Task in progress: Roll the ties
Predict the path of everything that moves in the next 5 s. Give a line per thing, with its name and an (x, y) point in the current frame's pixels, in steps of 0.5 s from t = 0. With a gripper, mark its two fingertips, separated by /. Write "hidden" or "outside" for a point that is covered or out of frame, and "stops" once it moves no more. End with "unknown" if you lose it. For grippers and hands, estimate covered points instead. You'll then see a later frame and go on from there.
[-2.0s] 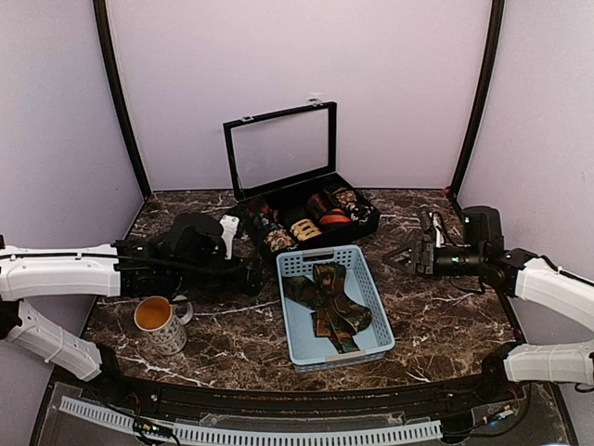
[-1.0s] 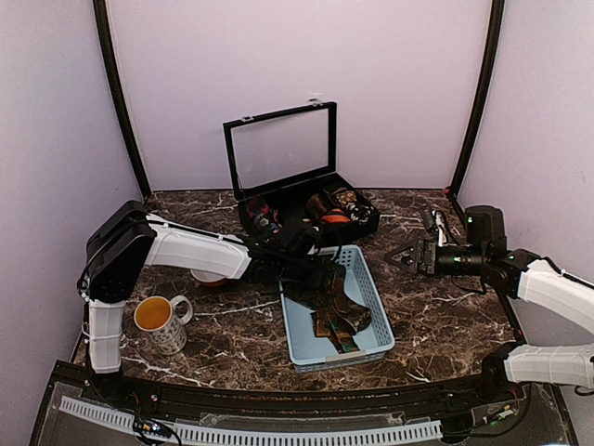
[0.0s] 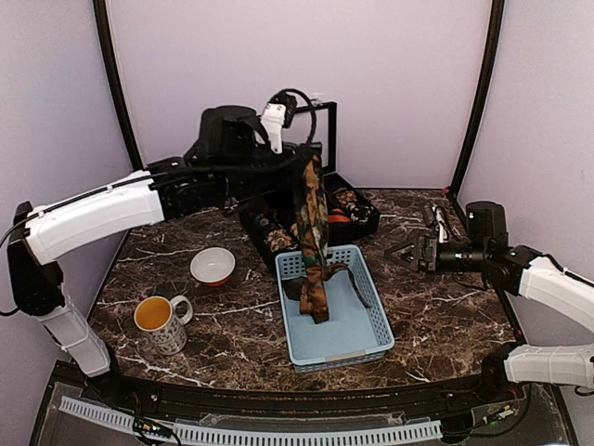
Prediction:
floral patterned tie: (314, 242) (233, 168) (183, 135) (210, 148) (211, 151) (201, 149) (201, 163) (209, 204) (233, 285) (235, 305) (275, 306)
light blue plastic basket: (334, 308) (334, 308) (334, 308) (334, 308) (334, 308) (335, 308) (336, 308) (336, 308) (336, 308) (339, 303) (395, 286)
robot's left gripper: (311, 156)/(311, 156) (189, 34)/(189, 34) outside (207, 34)/(207, 34) (181, 12)/(181, 12) (171, 7)/(171, 7) (162, 43)/(162, 43) (194, 122)/(194, 122) (235, 228)/(235, 228) (235, 260)/(235, 260) (273, 283)/(273, 283)
robot's right gripper: (385, 254)/(401, 258) (363, 256)/(378, 257) (312, 277)/(332, 272) (257, 280)/(283, 263) (233, 292)/(255, 269) (230, 301)/(244, 284) (236, 229)/(237, 228) (195, 160)/(197, 159) (230, 282)/(232, 282) (252, 314)/(254, 313) (334, 294)/(336, 294)

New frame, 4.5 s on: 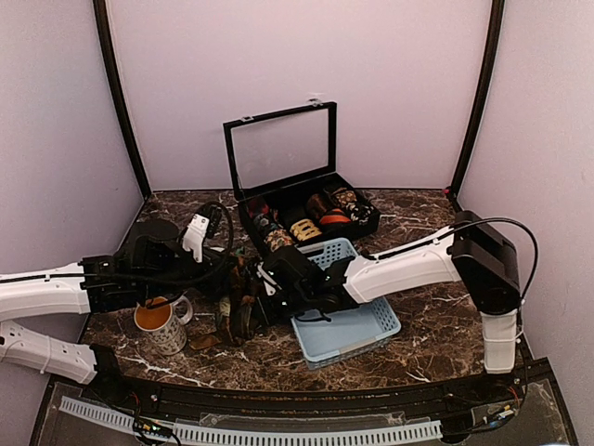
floral patterned tie: (235, 307) (278, 306) (317, 303) (324, 302) (330, 307) (339, 311) (357, 300) (346, 284) (292, 242) (296, 254) (305, 241)
light blue plastic basket: (340, 303) (399, 284) (449, 268) (451, 264) (449, 264) (449, 264) (441, 230) (444, 225) stops
robot's left gripper: (237, 261)/(237, 261) (277, 284)/(277, 284) (329, 275)/(329, 275) (324, 270)/(324, 270) (327, 278)/(327, 278) (334, 280)/(334, 280) (332, 275)/(332, 275) (301, 234)/(301, 234) (291, 174)/(291, 174) (300, 184)/(300, 184) (300, 166)/(300, 166)
robot's right gripper: (255, 314)/(256, 313) (340, 292)/(341, 292) (398, 261)/(399, 261) (393, 273)/(395, 273) (434, 308)/(435, 309) (454, 304)/(455, 305) (458, 254)/(459, 255) (411, 253)/(412, 254) (294, 328)/(301, 326) (315, 291)/(335, 281) (303, 279)/(324, 266)

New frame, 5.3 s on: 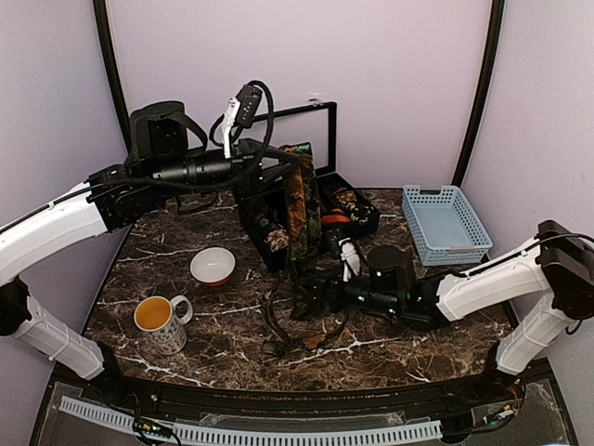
floral patterned tie: (301, 237) (290, 228) (280, 223) (275, 219) (274, 221) (273, 219) (307, 249) (340, 279) (338, 311) (342, 321) (344, 322)
robot's left gripper: (298, 162)/(298, 162) (278, 147)/(278, 147) (271, 140)/(271, 140) (267, 137)/(267, 137) (265, 139)/(265, 139) (266, 137)/(266, 137) (262, 146)/(262, 146) (303, 268)/(303, 268) (292, 278)/(292, 278) (287, 290)/(287, 290) (305, 306)/(305, 306)
robot's right gripper: (295, 284)/(316, 274) (316, 270)/(317, 270) (294, 296)/(321, 287) (287, 270)/(302, 268) (300, 267)/(321, 264) (267, 263)/(291, 258) (343, 240)/(345, 240) (432, 220)/(438, 219) (381, 302)/(388, 292) (357, 272)/(381, 256) (362, 305)/(380, 303)

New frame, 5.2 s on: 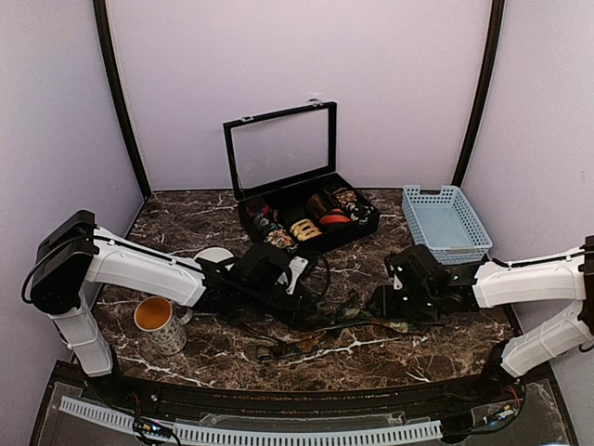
floral patterned tie: (343, 322) (346, 322) (351, 322) (347, 322) (349, 322) (337, 305) (306, 273) (272, 267) (259, 272) (278, 279) (277, 277)
robot's left gripper: (315, 312)/(315, 312) (334, 302)/(334, 302) (304, 286)/(321, 295) (275, 295)/(291, 305) (315, 331)/(330, 346) (278, 289)/(278, 289) (166, 72)/(166, 72) (126, 30)/(126, 30) (204, 34)/(204, 34) (258, 45)/(258, 45) (238, 19)/(238, 19)
robot's right gripper: (367, 305)/(385, 306) (377, 306)/(389, 314) (419, 298)/(430, 309) (387, 304)/(396, 310) (388, 307)/(396, 312) (396, 305)/(403, 312) (395, 306)/(402, 312) (395, 306)/(402, 311) (393, 287)/(404, 294) (348, 268)/(360, 272) (276, 292)/(290, 292)

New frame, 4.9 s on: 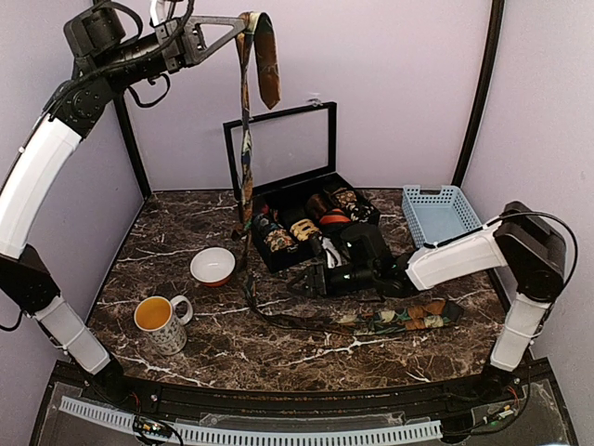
floral patterned tie: (278, 279) (266, 276) (244, 282) (225, 283) (231, 292) (286, 279) (337, 298) (342, 305) (348, 312) stops
robot's left gripper: (245, 26)/(245, 26) (226, 10)/(226, 10) outside outside (200, 17)/(200, 17) (282, 94)/(282, 94) (377, 185)/(377, 185) (313, 196)/(338, 207) (246, 226)/(270, 232) (234, 240)/(258, 243) (228, 247)/(252, 252)
robot's right gripper: (287, 288)/(302, 288) (250, 322)/(258, 321) (255, 334)/(256, 333) (247, 332)/(248, 331) (240, 334)/(244, 331) (274, 337)/(290, 320) (338, 293)/(369, 275) (354, 281)/(384, 266) (308, 289)/(326, 276) (286, 298)/(301, 285) (291, 292)/(292, 292)

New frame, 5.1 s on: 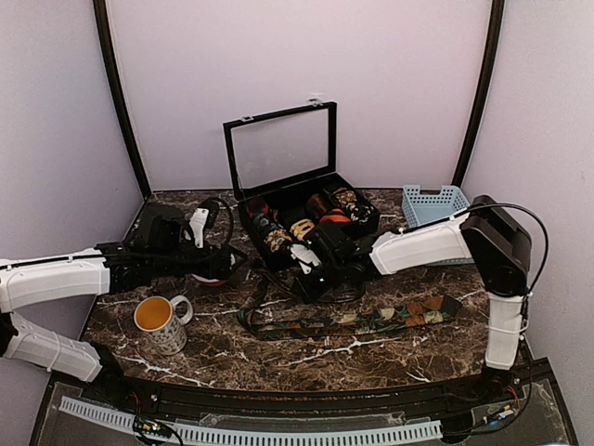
robot's left gripper: (223, 253)/(247, 258) (231, 266)/(248, 271) (229, 261)/(247, 265) (228, 260)/(245, 264) (239, 268)/(259, 281) (257, 275)/(270, 286) (239, 284)/(239, 284) (231, 286)/(231, 286) (206, 260)/(238, 274) (192, 288)/(224, 297) (246, 286)/(274, 305)
robot's right gripper: (292, 291)/(293, 290) (287, 258)/(293, 256) (281, 304)/(299, 290) (286, 290)/(288, 289) (276, 238)/(277, 238) (274, 230)/(275, 230) (338, 250)/(339, 251) (331, 271)/(344, 274) (311, 281)/(325, 280) (309, 281)/(321, 280) (320, 301)/(332, 300)

